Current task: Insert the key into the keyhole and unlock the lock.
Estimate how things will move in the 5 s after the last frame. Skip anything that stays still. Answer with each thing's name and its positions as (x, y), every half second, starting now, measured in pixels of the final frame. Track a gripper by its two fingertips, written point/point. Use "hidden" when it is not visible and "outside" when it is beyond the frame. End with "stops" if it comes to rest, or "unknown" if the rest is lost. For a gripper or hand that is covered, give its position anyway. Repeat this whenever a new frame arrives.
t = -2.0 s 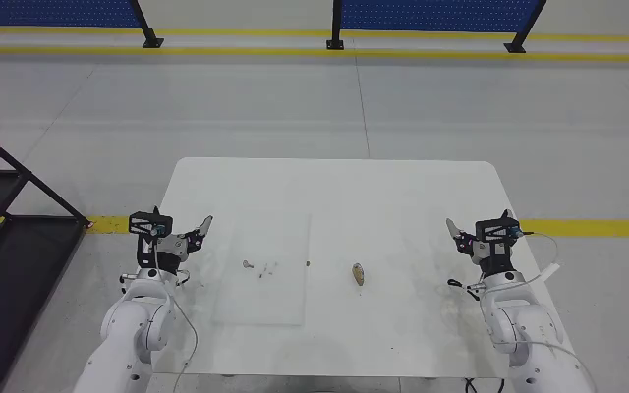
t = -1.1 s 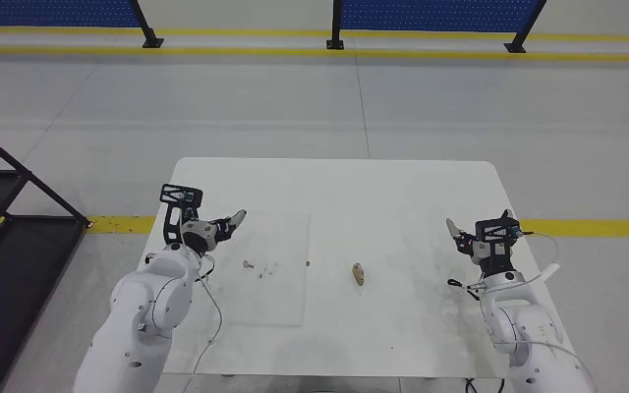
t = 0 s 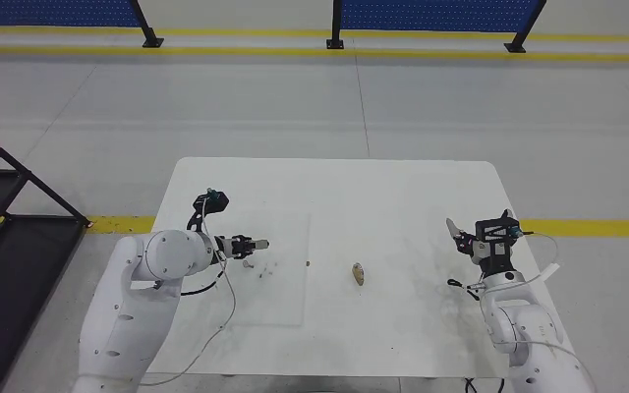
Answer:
small silver key: (248, 264) (248, 264) (248, 264) (246, 264) (242, 261) (239, 253) (236, 236) (224, 230) stops
robot's left gripper: (223, 248)/(271, 244) (238, 258)/(261, 257) (244, 263)/(257, 262) (249, 263)/(249, 263) (242, 258)/(243, 258) (243, 246)/(244, 246) (234, 235)/(235, 235) (221, 228)/(221, 228) stops
robot's right gripper: (444, 221)/(507, 214) (444, 221)/(507, 213) (444, 221)/(507, 214) (444, 221)/(507, 214) (444, 221)/(507, 214) (444, 221)/(507, 214) (444, 221)/(507, 214) (444, 221)/(507, 213) (424, 220)/(486, 204) (377, 230)/(432, 196) (363, 257)/(408, 212)

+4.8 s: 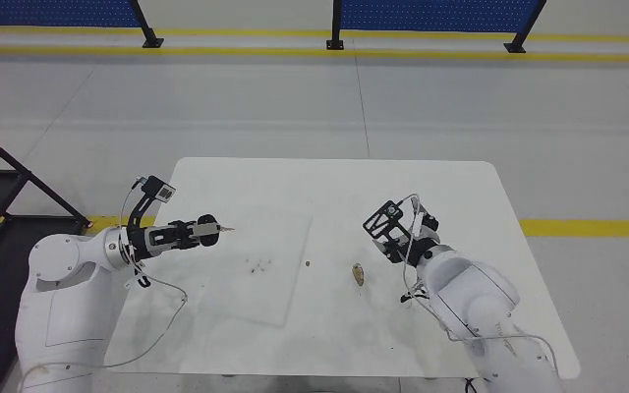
robot's right gripper: (371, 246)/(419, 203) (353, 264)/(398, 221) (349, 266)/(393, 223) (334, 277)/(377, 240) (341, 289)/(384, 253) (347, 302)/(388, 263) (340, 299)/(381, 261) (342, 292)/(383, 255) (342, 293)/(384, 255) (343, 292)/(378, 260) (348, 286)/(368, 268)

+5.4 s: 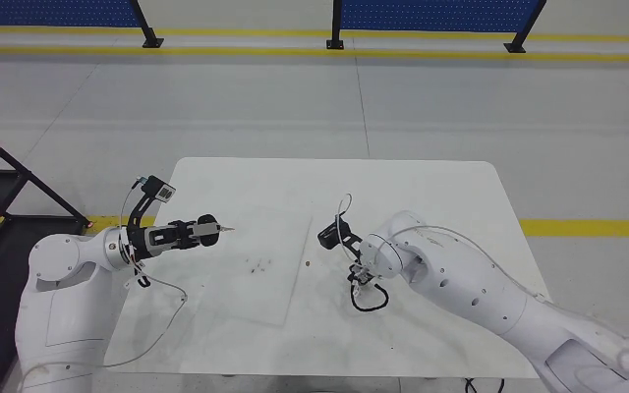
small silver key: (224, 229) (224, 229) (224, 229) (224, 229) (224, 229) (224, 229) (259, 243) (282, 243) (287, 243) (289, 241) (292, 239)
brass padlock: (358, 274) (352, 258) (346, 242) (340, 246) (334, 246) (328, 249) (328, 250) (328, 250) (322, 257) (319, 256) (317, 250)
robot's left gripper: (221, 227)/(221, 227) (221, 227)/(221, 227) (221, 227)/(221, 227) (221, 227)/(221, 227) (221, 227)/(221, 227) (221, 227)/(221, 227) (251, 242)/(250, 242) (282, 242)/(282, 242) (285, 240)/(285, 240) (287, 244)/(287, 244) (289, 238)/(289, 238)
robot's right gripper: (352, 282)/(363, 273) (349, 266)/(350, 265) (339, 244)/(340, 244) (336, 246)/(336, 246) (323, 246)/(323, 246) (323, 249)/(322, 249) (323, 249)/(322, 249) (323, 249)/(322, 249) (317, 255)/(317, 255) (314, 255)/(313, 255) (311, 244)/(311, 244)

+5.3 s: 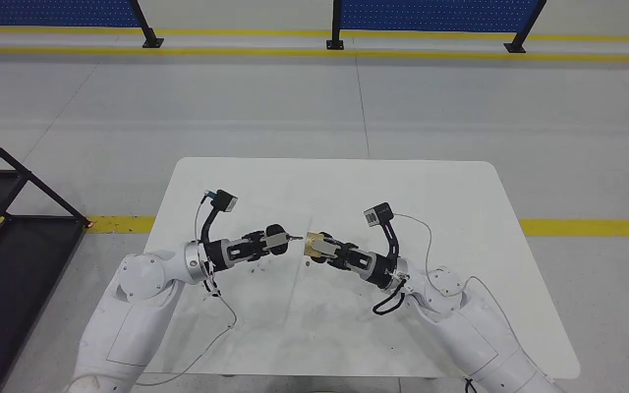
small silver key: (293, 238) (293, 238) (294, 240) (295, 241) (296, 243) (295, 243) (296, 244) (298, 245) (286, 238) (277, 237) (267, 236)
robot's left gripper: (289, 237)/(289, 237) (290, 236)/(290, 236) (291, 239)/(291, 239) (292, 241)/(292, 241) (291, 241)/(291, 241) (291, 242)/(291, 242) (292, 243)/(292, 244) (295, 245)/(295, 245) (282, 238)/(282, 238) (278, 240)/(278, 240) (264, 239)/(264, 239)

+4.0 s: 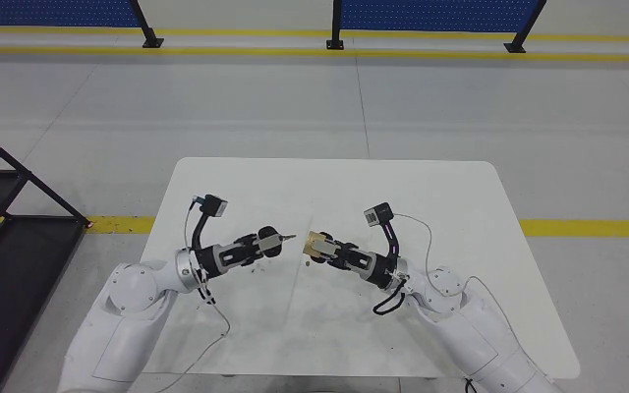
small silver key: (286, 238) (277, 237) (267, 236) (273, 234) (276, 233) (272, 230) (275, 231) (272, 239) (261, 245) (259, 247) (267, 258)
brass padlock: (316, 246) (316, 246) (316, 246) (316, 246) (316, 246) (316, 246) (316, 246) (316, 246) (316, 246) (316, 248) (311, 257)
robot's left gripper: (282, 238)/(282, 238) (278, 240)/(278, 240) (264, 239)/(264, 239) (274, 232)/(274, 232) (275, 231)/(275, 232) (273, 232)/(273, 233) (274, 234)/(274, 234) (269, 235)/(269, 235) (256, 241)/(256, 241) (259, 246)/(259, 246) (262, 265)/(262, 265)
robot's right gripper: (311, 244)/(311, 244) (311, 244)/(311, 244) (311, 244)/(311, 244) (311, 244)/(311, 244) (311, 244)/(311, 244) (311, 244)/(311, 244) (311, 244)/(311, 244) (311, 244)/(311, 244) (311, 244)/(311, 244) (311, 244)/(311, 244) (308, 264)/(308, 264)

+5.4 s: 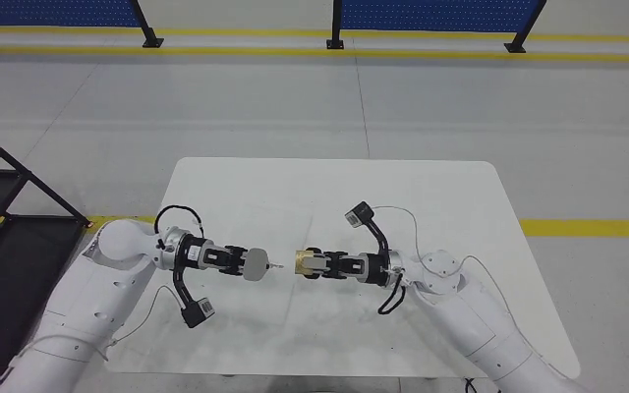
small silver key: (273, 266) (276, 265) (275, 263) (276, 262) (277, 261) (278, 261) (279, 262) (282, 263) (285, 264) (288, 262) (289, 260)
robot's left gripper: (269, 268)/(269, 268) (272, 267)/(273, 267) (272, 265)/(272, 265) (273, 264)/(273, 264) (273, 262)/(273, 262) (274, 263)/(274, 263) (276, 264)/(276, 264) (279, 264)/(279, 264) (282, 266)/(282, 266) (285, 264)/(285, 264) (286, 262)/(286, 261)

